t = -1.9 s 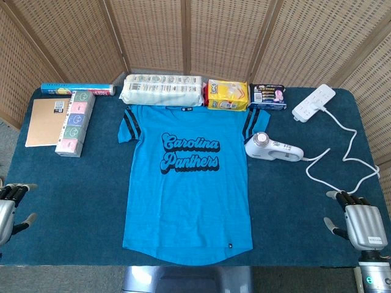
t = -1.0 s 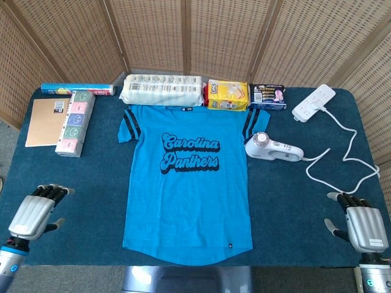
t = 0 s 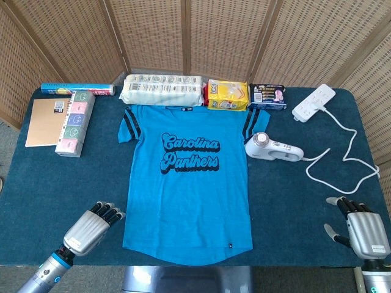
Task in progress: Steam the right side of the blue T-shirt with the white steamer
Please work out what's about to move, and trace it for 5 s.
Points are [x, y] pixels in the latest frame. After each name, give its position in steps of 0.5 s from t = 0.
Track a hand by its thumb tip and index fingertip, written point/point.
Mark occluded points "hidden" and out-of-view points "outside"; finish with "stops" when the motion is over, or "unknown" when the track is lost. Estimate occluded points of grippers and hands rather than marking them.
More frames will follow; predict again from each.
left robot hand: [104, 235]/[125, 215] [108, 245]/[127, 225] [118, 247]/[134, 229] [125, 244]/[142, 226] [131, 240]/[148, 222] [136, 236]/[154, 217] [132, 235]/[151, 214] [122, 241]/[140, 222] [124, 242]/[137, 230] [127, 242]/[136, 233] [128, 241]/[136, 234]
right robot hand: [325, 225]/[327, 200] [323, 230]/[324, 204] [327, 234]/[328, 209] [329, 234]/[330, 209] [331, 234]/[332, 209] [331, 234]/[333, 209] [331, 234]/[333, 209] [330, 234]/[332, 210] [332, 235]/[334, 210] stops

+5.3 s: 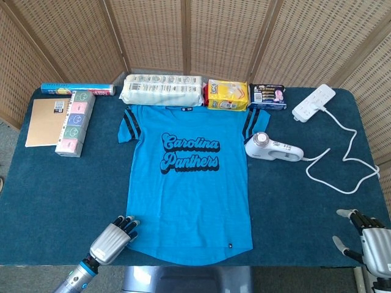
left robot hand: [129, 241]/[137, 234] [133, 240]/[139, 234] [136, 231]/[141, 226] [139, 230]/[144, 223] [141, 231]/[147, 224] [143, 232]/[148, 225] stops
right robot hand: [334, 237]/[337, 212] [334, 236]/[337, 211] [329, 231]/[332, 205] [302, 209]/[302, 182] [283, 183]/[282, 154] [283, 164]/[281, 134] [284, 159]/[282, 129] [282, 158]/[280, 132] [284, 158]/[283, 131] [283, 156]/[282, 135] [282, 154]/[282, 135]

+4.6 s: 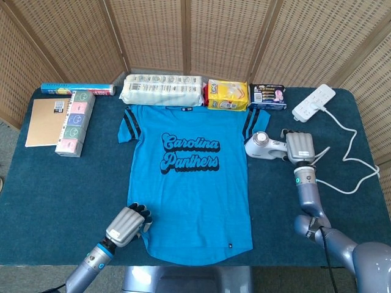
white handheld steamer: [272, 148] [272, 146] [272, 144] [272, 143] [271, 145] [269, 146] [257, 157] [244, 180] [233, 187] [219, 188] [214, 188]
right robot hand: [283, 156]/[282, 136] [282, 154]/[282, 135] [282, 152]/[282, 134] [282, 150]/[282, 133] [282, 152]/[282, 136] [281, 154]/[282, 139] [272, 165]/[272, 148] [258, 186]/[256, 169] [248, 192]/[244, 175] [233, 194]/[228, 178] [228, 195]/[222, 179]

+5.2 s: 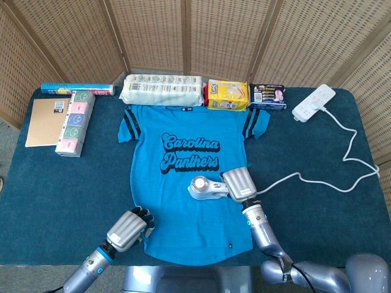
white handheld steamer: [214, 189] [223, 187] [210, 192] [211, 189] [222, 178] [223, 178] [209, 192] [215, 188] [230, 176] [225, 180] [212, 195]
right robot hand: [229, 195]/[222, 179] [237, 194]/[232, 177] [224, 198]/[217, 181] [224, 194]/[218, 178] [235, 185]/[230, 169] [236, 186]/[232, 169] [224, 198]/[217, 183] [229, 195]/[223, 179] [244, 184]/[239, 168] [239, 188]/[233, 171] [227, 202]/[220, 185]

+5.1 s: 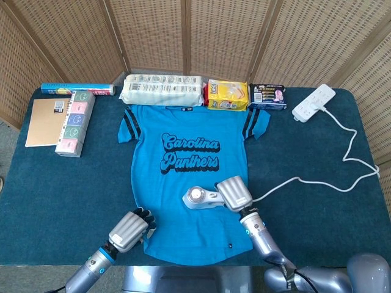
white handheld steamer: [210, 198] [213, 202] [242, 174] [274, 154] [285, 151] [284, 152] stops
left robot hand: [149, 236]/[155, 228] [149, 236]/[154, 229] [149, 237]/[154, 230] [150, 237]/[156, 230] [151, 237]/[156, 230] [151, 237]/[156, 230] [150, 237]/[156, 230] [150, 237]/[156, 230] [146, 239]/[153, 231] [136, 246]/[147, 234] [124, 247]/[133, 234]
right robot hand: [224, 205]/[217, 189] [228, 209]/[221, 192] [256, 181]/[252, 164] [286, 163]/[285, 146] [294, 159]/[295, 143] [293, 161]/[293, 142] [291, 162]/[291, 138] [289, 164]/[290, 133] [287, 166]/[287, 134] [290, 167]/[288, 133] [294, 167]/[292, 132]

